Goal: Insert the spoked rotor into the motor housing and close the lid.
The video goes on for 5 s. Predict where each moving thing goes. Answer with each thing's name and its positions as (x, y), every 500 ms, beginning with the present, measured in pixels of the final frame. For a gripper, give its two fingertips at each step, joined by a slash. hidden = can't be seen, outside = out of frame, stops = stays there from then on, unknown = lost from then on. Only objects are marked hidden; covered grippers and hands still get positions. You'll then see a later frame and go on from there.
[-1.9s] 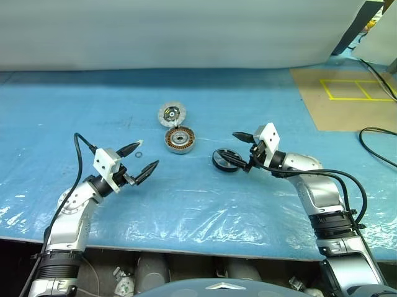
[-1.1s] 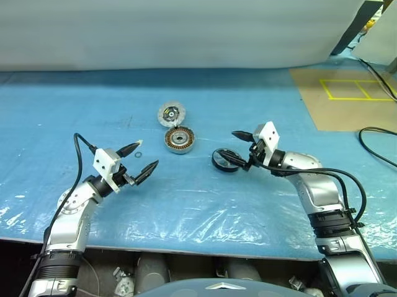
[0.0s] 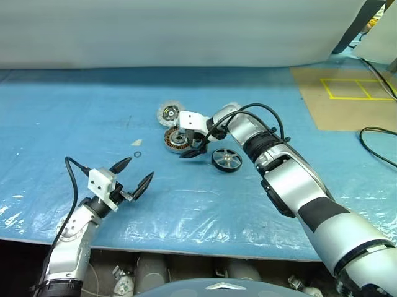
motor housing with copper coils: (180, 140) (177, 140) (176, 153) (176, 168) (176, 174) stops
round silver motor lid: (172, 114) (166, 113) (157, 127) (156, 142) (156, 147) stops
left gripper: (132, 157)/(154, 171) (132, 155)/(154, 170) (131, 155)/(153, 170) (131, 155)/(153, 170) (122, 151)/(142, 165) (124, 151)/(143, 162) (131, 148)/(148, 161) (132, 149)/(150, 161) (133, 149)/(151, 161) (138, 150)/(146, 158) (131, 157)/(136, 160)
right gripper: (178, 134)/(179, 157) (177, 139)/(179, 153) (182, 150)/(184, 163) (184, 155)/(188, 177) (188, 130)/(185, 155) (213, 116)/(201, 134) (226, 127)/(212, 142) (221, 140)/(209, 160) (215, 152)/(206, 175) stops

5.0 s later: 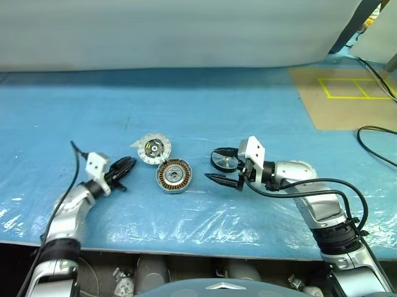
small dark washer: (133, 158) (133, 158) (159, 165) (176, 168) (177, 169) (176, 170) stops
left gripper: (131, 157)/(136, 160) (130, 156)/(136, 160) (156, 161)/(161, 167) (173, 164)/(177, 171) (176, 164)/(179, 171) (175, 163)/(180, 173) (174, 162)/(181, 175) (152, 150)/(162, 159) (145, 159)/(150, 164) (143, 169)/(145, 171) (147, 166)/(149, 168)
right gripper: (213, 150)/(204, 174) (203, 157)/(198, 182) (204, 160)/(197, 184) (204, 161)/(197, 185) (205, 160)/(197, 184) (204, 160)/(197, 184) (204, 160)/(197, 184) (198, 149)/(190, 171) (182, 158)/(179, 169) (169, 167)/(169, 170) (170, 169)/(170, 171)

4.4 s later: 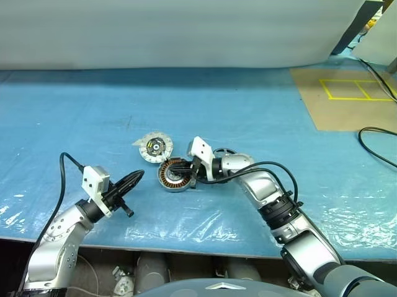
left gripper: (143, 170)/(145, 172) (146, 167)/(148, 169) (150, 164)/(152, 165) (153, 162)/(154, 164) (155, 163)/(157, 165) (157, 166)/(159, 167) (158, 170)/(160, 172) stops
right gripper: (169, 166)/(169, 170) (170, 168)/(170, 171) (171, 170)/(171, 173) (170, 173)/(171, 176) (188, 160)/(188, 163) (205, 151)/(205, 155) (218, 143)/(216, 156) (227, 144)/(220, 161) (229, 147)/(223, 161) (228, 151)/(223, 161) (227, 153)/(222, 163)

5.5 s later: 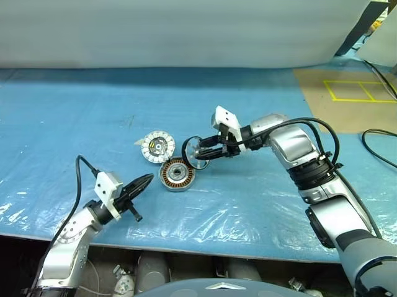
spoked rotor: (196, 153) (180, 163) (178, 166) (175, 169) stops
right gripper: (198, 144)/(195, 157) (184, 152)/(180, 166) (183, 153)/(179, 170) (183, 154)/(179, 174) (178, 155)/(175, 173) (167, 162)/(166, 170) (165, 164)/(165, 168) (169, 162)/(169, 170) (173, 160)/(172, 171) (171, 156)/(171, 166) (172, 159)/(171, 170)

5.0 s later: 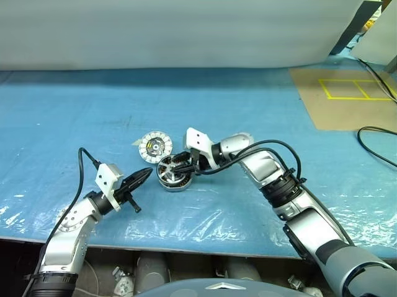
right gripper: (172, 159)/(171, 170) (170, 163)/(170, 170) (170, 161)/(170, 168) (171, 159)/(171, 166) (172, 160)/(172, 167) (173, 162)/(173, 169) (171, 163)/(170, 173) (171, 159)/(169, 173) (170, 159)/(169, 166) (168, 155)/(168, 158) (175, 148)/(175, 151)

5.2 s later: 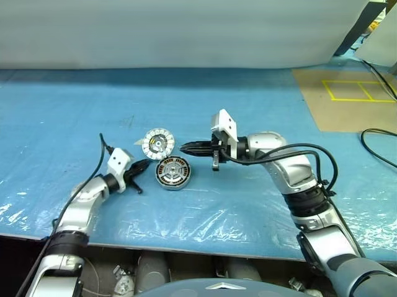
round silver motor lid: (158, 144) (169, 152) (182, 162) (188, 167) (183, 166) (182, 168) (179, 169) stops
left gripper: (149, 159)/(151, 161) (160, 154)/(162, 156) (169, 151)/(171, 153) (166, 154)/(168, 157) (154, 168)/(156, 170) (152, 170)/(153, 172) (150, 172)/(152, 174) (150, 172)/(151, 175) (150, 174)/(152, 176) (152, 176)/(154, 178) (162, 171)/(164, 173)
right gripper: (180, 147)/(180, 150) (193, 161)/(193, 163) (202, 169)/(202, 172) (207, 169)/(206, 175) (197, 147)/(192, 166) (195, 148)/(189, 172) (183, 148)/(178, 174) (175, 153)/(170, 179) (174, 157)/(170, 178) stops

